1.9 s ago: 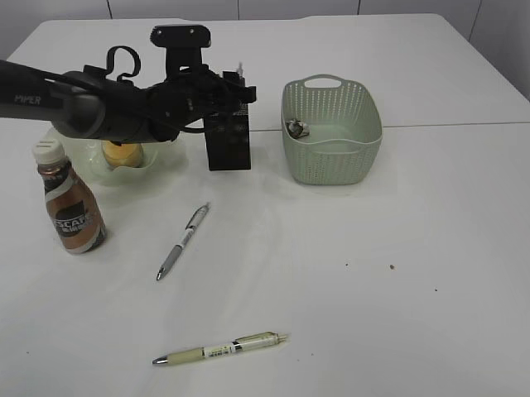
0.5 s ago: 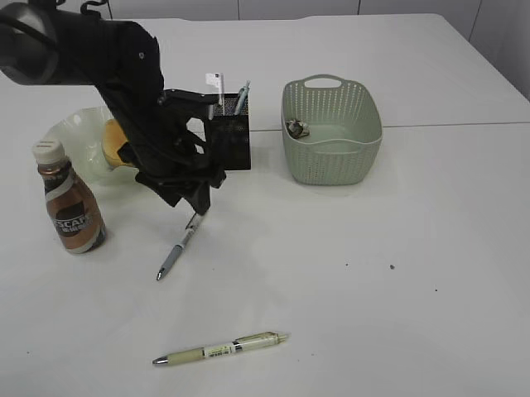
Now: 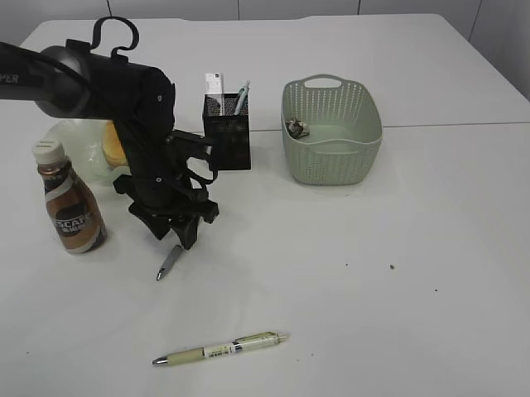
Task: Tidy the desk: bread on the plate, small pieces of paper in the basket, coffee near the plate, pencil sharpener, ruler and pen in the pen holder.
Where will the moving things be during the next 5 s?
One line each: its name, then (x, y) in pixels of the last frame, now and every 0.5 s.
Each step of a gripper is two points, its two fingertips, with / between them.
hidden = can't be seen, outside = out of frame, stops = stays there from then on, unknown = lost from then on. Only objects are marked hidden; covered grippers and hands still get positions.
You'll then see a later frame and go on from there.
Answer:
grey and clear pen: (183, 241) (183, 241) (183, 241) (183, 241) (179, 246) (185, 232) (183, 180) (189, 52) (219, 51) (224, 72) (226, 97)
robot's left gripper: (170, 235)/(192, 243) (173, 234)/(191, 241) (175, 240)/(193, 247) (178, 243)/(190, 247) (182, 249)/(186, 250) (191, 230)/(195, 231) (185, 193)/(189, 194) (197, 56)/(201, 56) (227, 57)/(231, 58) (231, 85)/(235, 86) (224, 89)/(244, 93)

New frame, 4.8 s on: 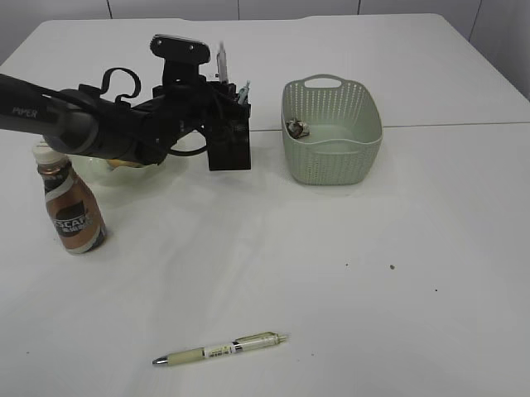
grey and clear pen: (225, 88) (228, 117) stops
pale yellow pen: (220, 349) (220, 349) (220, 349) (220, 349) (220, 349) (220, 349) (220, 349) (220, 349) (222, 352) (222, 343) (206, 259)
robot's left gripper: (229, 90)/(240, 92) (222, 89)/(245, 95) (194, 93)/(215, 102) (196, 220)/(206, 237) (199, 294)/(204, 316) (223, 317)/(228, 341) (227, 339)/(233, 363) (231, 342)/(237, 365) (231, 353)/(233, 363) (242, 343)/(244, 348) (213, 269)/(217, 272)

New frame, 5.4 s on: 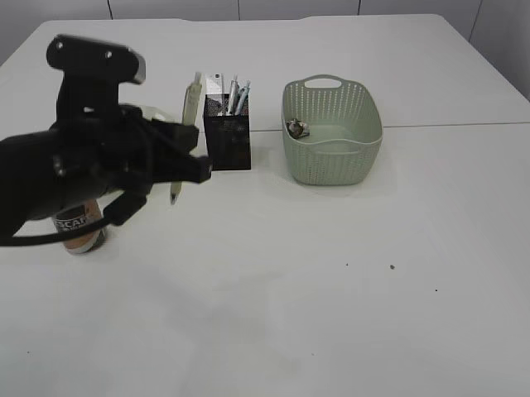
pale yellow pen: (185, 138) (203, 66) (217, 42) (225, 54) (233, 67) (239, 103) (240, 114) stops
robot's left gripper: (191, 138)/(197, 139) (205, 57)/(211, 58) (225, 30)/(230, 31) (241, 61)/(245, 61) (240, 63)/(244, 63) (234, 68)/(252, 69) (245, 55)/(263, 59) (251, 49)/(268, 59) (129, 48)/(158, 60) (80, 40)/(118, 45) outside

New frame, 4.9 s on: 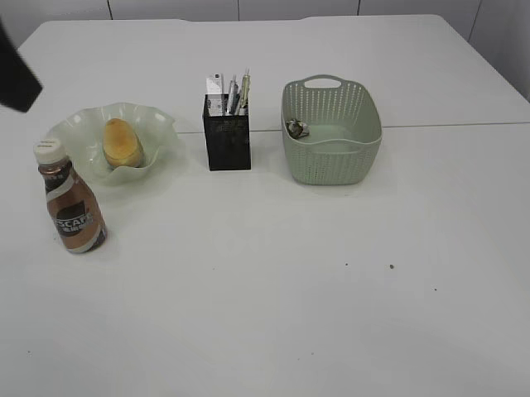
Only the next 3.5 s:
robot's left gripper: outside/(24, 92) outside outside stops

